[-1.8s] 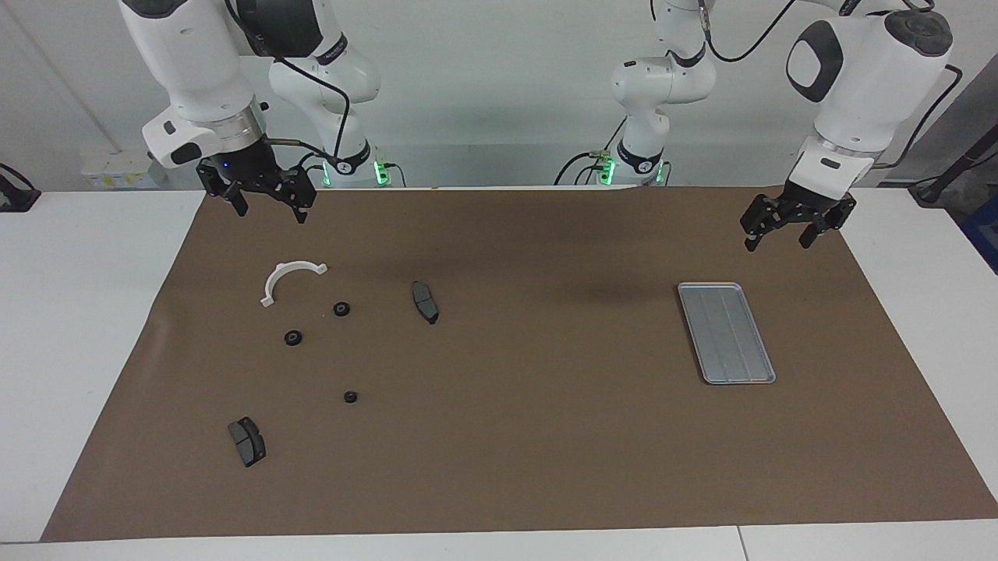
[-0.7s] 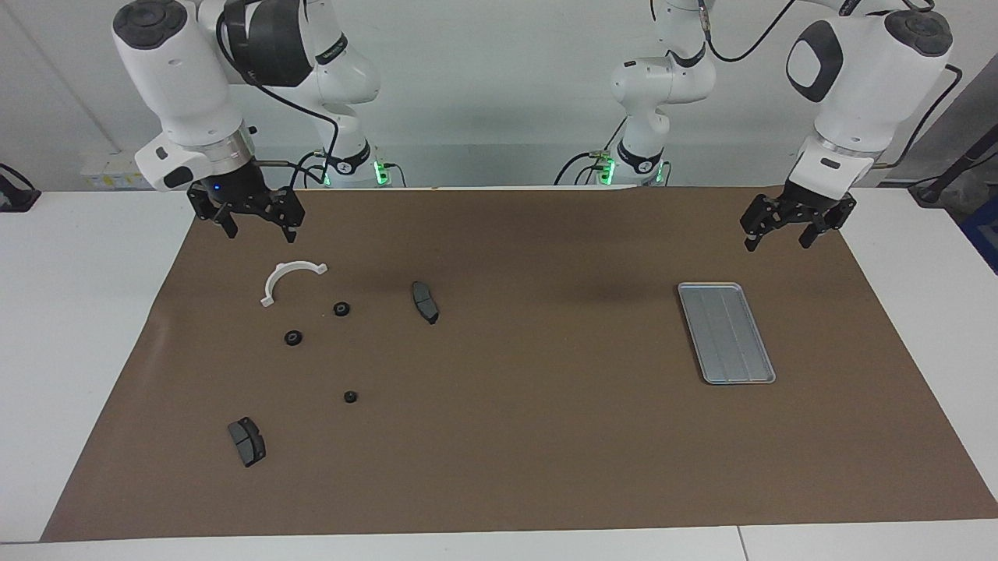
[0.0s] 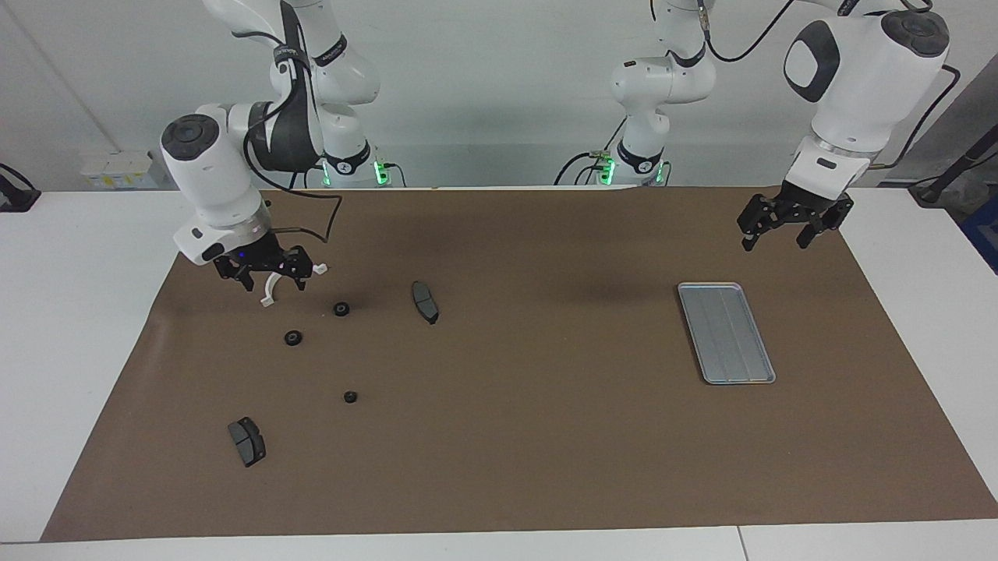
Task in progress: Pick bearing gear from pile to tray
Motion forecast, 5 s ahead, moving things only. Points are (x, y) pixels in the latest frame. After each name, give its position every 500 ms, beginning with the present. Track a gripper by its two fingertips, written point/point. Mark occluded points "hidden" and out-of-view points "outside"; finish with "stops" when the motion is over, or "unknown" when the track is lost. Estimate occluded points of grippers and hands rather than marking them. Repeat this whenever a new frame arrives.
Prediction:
black bearing gear: (293, 338) (293, 338) (293, 338) (293, 338) (292, 341) (297, 347) (361, 345) (428, 335) (491, 333) (523, 327) (528, 323)
robot's left gripper: (750, 246)/(801, 244) (753, 246)/(804, 243) (753, 246)/(804, 243) (753, 246)/(804, 243) (754, 244)/(805, 241) (753, 242)/(803, 239) (752, 239)/(802, 236) (756, 240)/(806, 237) (765, 251)/(815, 248) (775, 270)/(824, 265) (781, 280)/(829, 275)
robot's right gripper: (252, 288)/(300, 288) (259, 323)/(304, 322) (266, 339)/(308, 338) (274, 337)/(307, 337) (282, 339)/(299, 338) (284, 346)/(300, 346) (350, 346)/(366, 347) (420, 330)/(436, 334) (486, 331)/(501, 336) (519, 325)/(533, 330) (519, 320)/(534, 325)

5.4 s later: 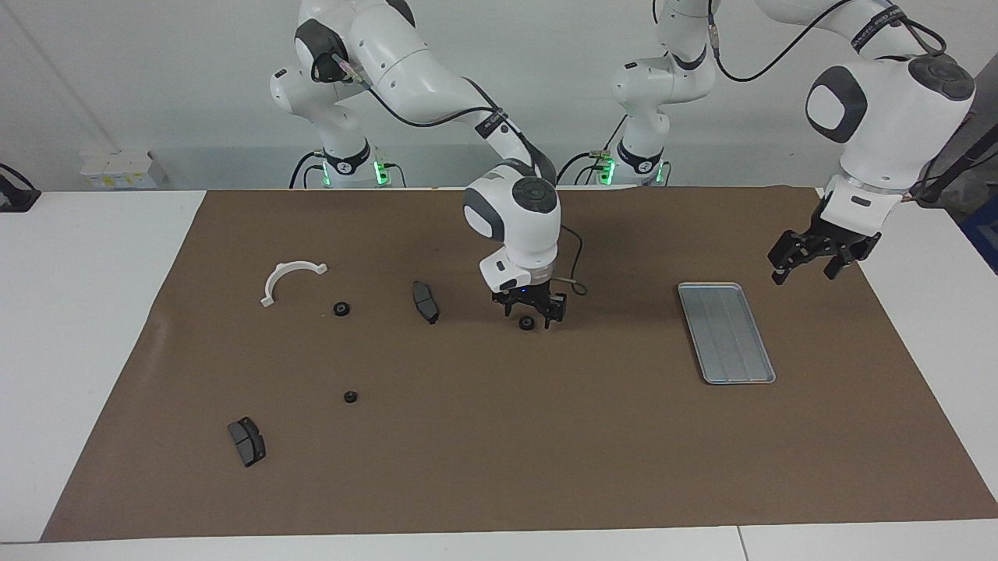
black bearing gear: (527, 323) (527, 323) (527, 323) (527, 323) (527, 323) (527, 323) (527, 323) (527, 323) (538, 327) (606, 334) (696, 329)
black bearing gear: (342, 309) (342, 309) (342, 309) (342, 309) (342, 309) (342, 309) (342, 309) (349, 314) (380, 322) (434, 329) (495, 330)
robot's left gripper: (781, 280)/(829, 275) (729, 299)/(776, 294) (626, 314)/(671, 306) (532, 338)/(573, 331) (508, 332)/(549, 328) (513, 330)/(547, 328) (512, 325)/(538, 325) (518, 324)/(534, 324) (521, 327)/(537, 326) (603, 338)/(619, 336) (704, 329)/(721, 329)
robot's right gripper: (509, 316)/(545, 327) (453, 323)/(495, 336) (373, 308)/(416, 317) (334, 301)/(375, 306) (326, 303)/(363, 307) (324, 306)/(354, 310) (330, 308)/(349, 311) (337, 314)/(351, 316) (371, 322)/(386, 325) (424, 327)/(439, 331) (493, 330)/(508, 335)

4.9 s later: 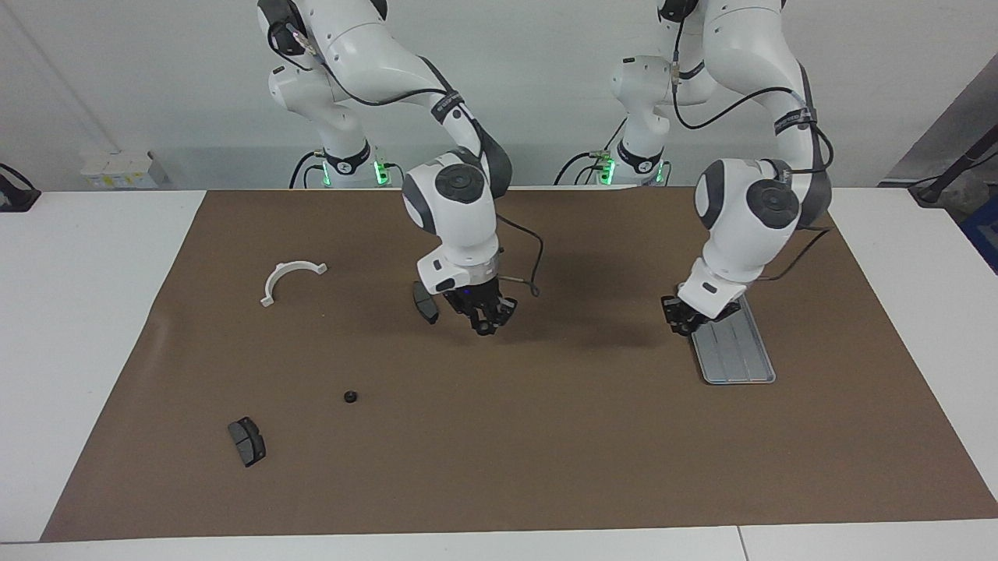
black bearing gear: (683, 329) (731, 330) (725, 337) stops
black bearing gear: (485, 329) (522, 333) (527, 332) (527, 332) (527, 332) (527, 332) (527, 332) (527, 332) (527, 332) (535, 333) (583, 332)
small black bearing gear: (351, 397) (351, 397) (351, 397) (351, 397) (351, 397) (351, 397) (351, 397) (352, 397) (356, 394) (393, 372) (451, 350)
robot's left gripper: (680, 329)/(697, 329) (727, 331)/(743, 332) (723, 332)/(760, 335) (696, 336)/(733, 336) (604, 329)/(637, 324) (536, 328)/(566, 322) (512, 333)/(541, 329) (513, 336)/(541, 332) (518, 337)/(539, 334) (520, 336)/(536, 334) (572, 338)/(588, 335)
robot's right gripper: (479, 327)/(494, 332) (514, 332)/(528, 336) (504, 325)/(541, 335) (433, 355)/(475, 367) (358, 378)/(400, 390) (334, 385)/(373, 395) (338, 393)/(363, 400) (343, 396)/(353, 399) (349, 391)/(360, 394) (385, 371)/(396, 375) (444, 349)/(455, 353)

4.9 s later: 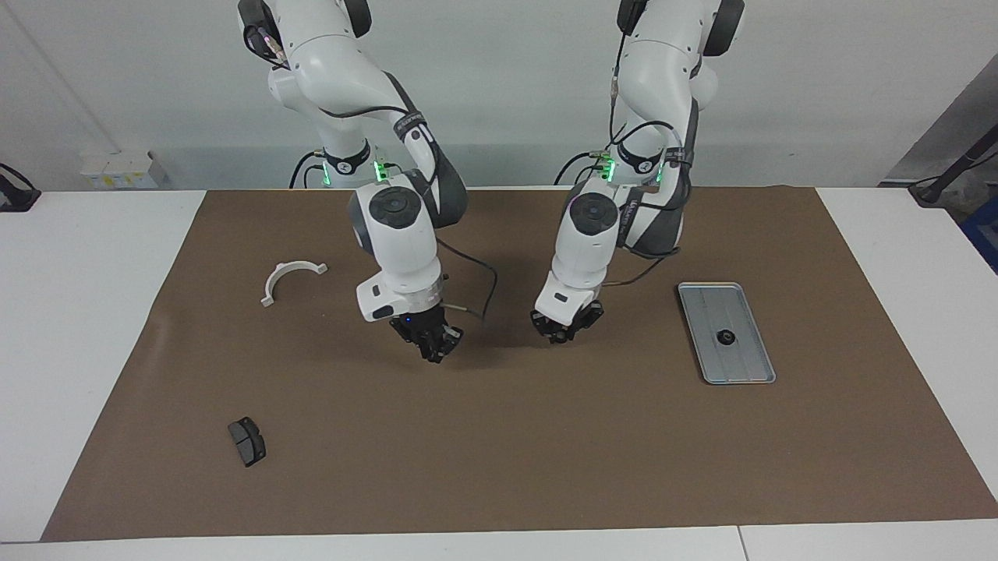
black bearing gear: (558, 337) (652, 320) (727, 306) (738, 307) stops
small black bearing gear: (434, 358) (500, 324) (521, 313) stops
robot's left gripper: (550, 341)/(566, 338) (643, 323)/(660, 322) (725, 306)/(741, 308) (732, 309)/(749, 312) (722, 306)/(760, 313) (671, 316)/(709, 317) (584, 316)/(616, 312) (530, 326)/(560, 322) (505, 319)/(535, 316) stops
robot's right gripper: (425, 357)/(435, 361) (498, 323)/(508, 326) (518, 311)/(529, 314) (501, 318)/(533, 327) (413, 344)/(456, 357) (326, 315)/(373, 328) (255, 253)/(309, 262) (227, 218)/(285, 224) (231, 206)/(289, 212) (235, 209)/(292, 214) (240, 213)/(296, 217)

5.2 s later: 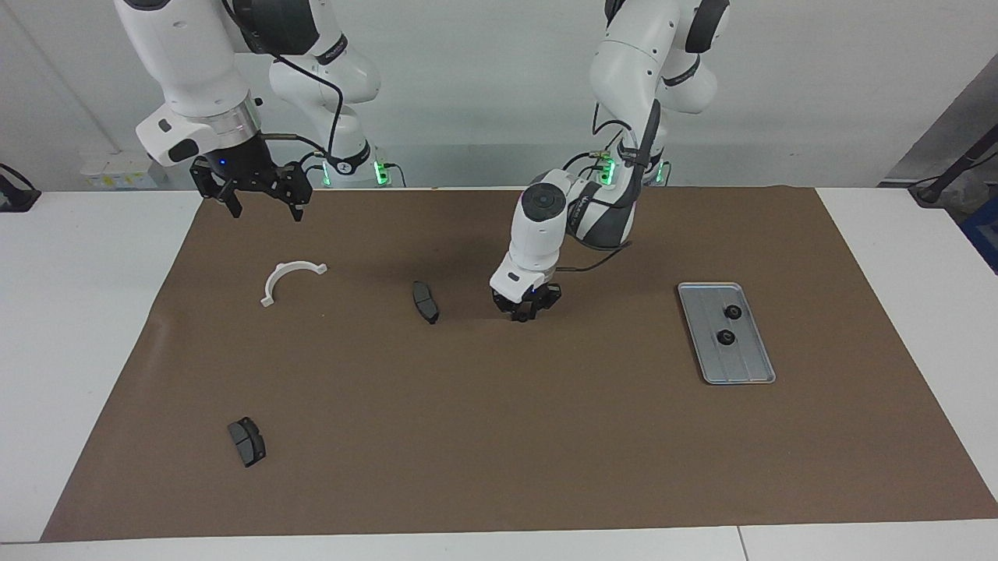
small black bearing gear: (522, 316) (522, 316) (532, 323) (594, 321) (678, 306) (695, 302) (705, 304) stops
robot's left gripper: (512, 318)/(530, 317) (516, 318)/(527, 318) (525, 325)/(536, 323) (590, 321)/(601, 320) (674, 306)/(685, 307) (701, 305)/(713, 306) (696, 306)/(715, 308) (726, 295)/(775, 300) (767, 273)/(819, 273) (769, 254)/(821, 254) (763, 238)/(814, 239)

